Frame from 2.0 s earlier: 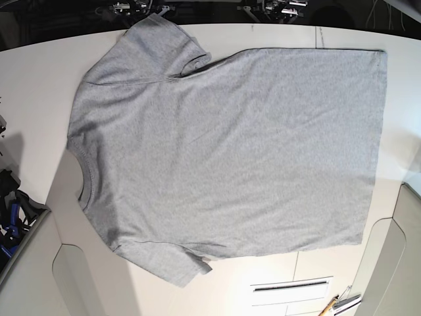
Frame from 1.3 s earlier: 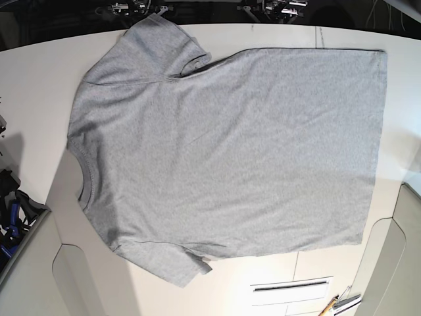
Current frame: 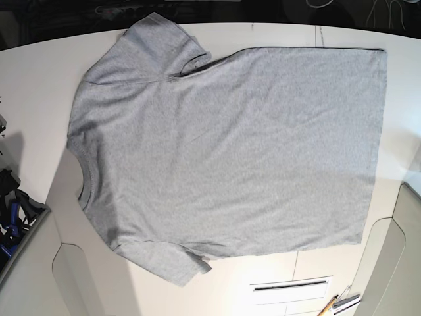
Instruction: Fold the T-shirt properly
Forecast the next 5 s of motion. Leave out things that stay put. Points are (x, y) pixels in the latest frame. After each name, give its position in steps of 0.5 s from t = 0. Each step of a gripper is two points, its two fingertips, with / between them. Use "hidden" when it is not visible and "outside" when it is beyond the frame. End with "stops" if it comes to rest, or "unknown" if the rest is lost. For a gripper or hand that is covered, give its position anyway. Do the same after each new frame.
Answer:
robot's left gripper: outside outside (347, 15)/(346, 15) (352, 32)/(340, 28) (352, 38)/(339, 33) (352, 43)/(339, 39) (385, 80)/(371, 77) (418, 60)/(411, 66) (392, 63)/(386, 68) (376, 61)/(369, 64) (372, 61)/(371, 61)
robot's right gripper: outside (89, 9)/(89, 9) (68, 61)/(68, 61) (73, 79)/(59, 72) (80, 87)/(69, 77) (89, 83)/(86, 81) stops

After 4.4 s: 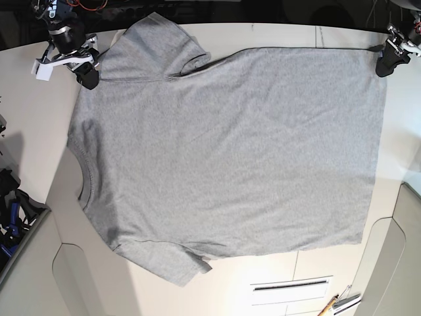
grey T-shirt: (222, 150) (222, 144) (223, 137) (222, 139) (220, 147) (218, 157) (217, 161) (217, 161) (216, 161) (217, 163) (218, 166)
robot's left gripper: (376, 62)/(370, 65) (371, 59)/(370, 60) (389, 52)/(389, 53) (389, 57)/(388, 58) (403, 111)/(402, 111) (398, 119)/(397, 119) (393, 133)/(392, 133) (399, 132)/(388, 132) (398, 129)/(386, 129) stops
robot's right gripper: (89, 82)/(88, 81) (88, 82)/(88, 81) (77, 74)/(76, 73) (73, 59)/(72, 59) (72, 113)/(71, 113) (75, 137)/(74, 136) (73, 140)/(71, 139) (78, 149)/(64, 144) (83, 89)/(67, 86) (133, 74)/(126, 71) (139, 125)/(138, 125)

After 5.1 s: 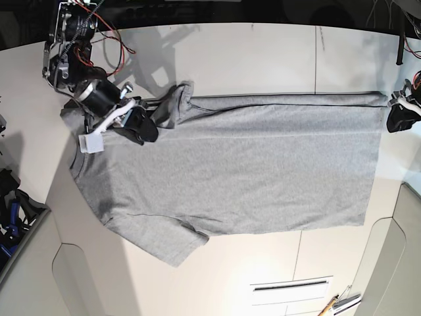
grey T-shirt: (218, 167) (218, 167) (218, 167) (218, 167) (216, 148) (214, 130) (213, 115) stops
robot's left gripper: (396, 131)/(384, 130) (396, 131)/(384, 130) (394, 132)/(382, 131) (369, 129)/(368, 128) (370, 111)/(369, 111) (363, 75)/(362, 75) (367, 69)/(366, 69) (393, 113)/(378, 109) (392, 113)/(378, 109) (395, 117)/(381, 114) (398, 159)/(386, 165)
robot's right gripper: (148, 138)/(148, 138) (158, 200)/(158, 200) (163, 186)/(150, 188) (103, 165)/(103, 165) (102, 109)/(101, 109) (72, 76)/(71, 76) (68, 83)/(68, 83) (39, 175)/(16, 173) (71, 186)/(57, 179) (99, 172)/(98, 171) (98, 171)/(97, 171)

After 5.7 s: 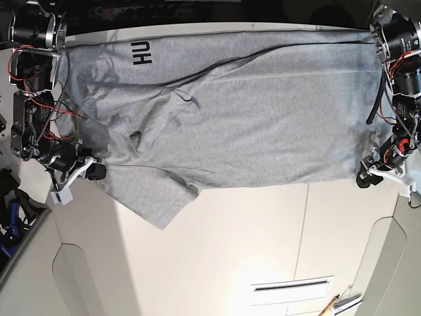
grey T-shirt: (212, 115) (212, 116) (216, 98) (207, 88) (205, 88) (205, 88) (205, 87) stops
robot's left gripper: (362, 177)/(350, 182) (369, 184)/(368, 185) (388, 147)/(387, 148) (380, 118)/(379, 119) (388, 125)/(382, 128) (387, 128)/(382, 131) (387, 128)/(382, 131) (387, 129)/(382, 132) (387, 129)/(382, 132) (386, 123)/(381, 126) (396, 95)/(392, 99)
robot's right gripper: (98, 171)/(97, 171) (96, 192)/(95, 192) (78, 143)/(76, 144) (63, 126)/(62, 126) (53, 173)/(37, 174) (112, 171)/(95, 172) (123, 163)/(123, 163) (166, 115)/(166, 115) (174, 78)/(162, 85) (160, 103)/(139, 115) (110, 108)/(90, 112)

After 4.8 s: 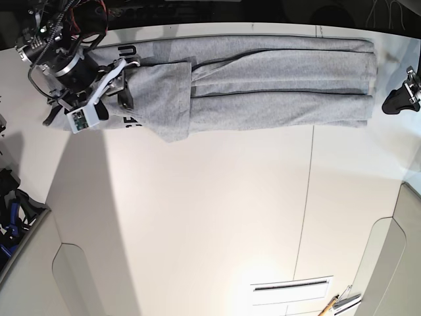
grey T-shirt: (207, 85) (207, 85) (207, 85) (207, 85) (204, 85) (199, 85) (187, 85) (170, 84) (163, 84) stops
robot's left gripper: (391, 106)/(386, 109) (378, 87)/(374, 91) (370, 88)/(363, 91) (361, 88)/(354, 90) (359, 90)/(358, 90) (350, 112)/(349, 112) (280, 92)/(279, 91) (210, 98)/(210, 97) (201, 104)/(200, 103) (203, 116)/(196, 109) (246, 116)/(239, 110)
robot's right gripper: (123, 108)/(102, 116) (112, 111)/(94, 114) (112, 111)/(94, 114) (112, 111)/(94, 114) (112, 111)/(94, 114) (107, 113)/(88, 116) (66, 116)/(48, 117) (61, 116)/(43, 117) stops

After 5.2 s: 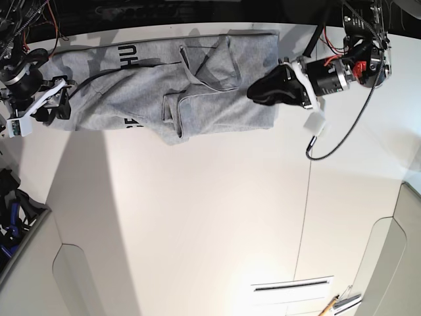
robot's left gripper: (255, 94)/(249, 87) (243, 81)/(232, 71) (234, 80)/(222, 68) (214, 75)/(214, 74) (173, 50)/(167, 39) (174, 55)/(167, 42) (177, 54)/(170, 42) (176, 60)/(169, 48) (176, 62)/(170, 49) (198, 82)/(190, 70) (268, 103)/(268, 103)
robot's right gripper: (62, 116)/(43, 117) (62, 117)/(43, 118) (62, 117)/(44, 118) (63, 118)/(45, 119) (63, 118)/(45, 119) (48, 117)/(28, 117) (42, 113)/(24, 108) (51, 99)/(39, 92) (70, 103)/(58, 98) (69, 99)/(69, 99) (70, 112)/(69, 112)

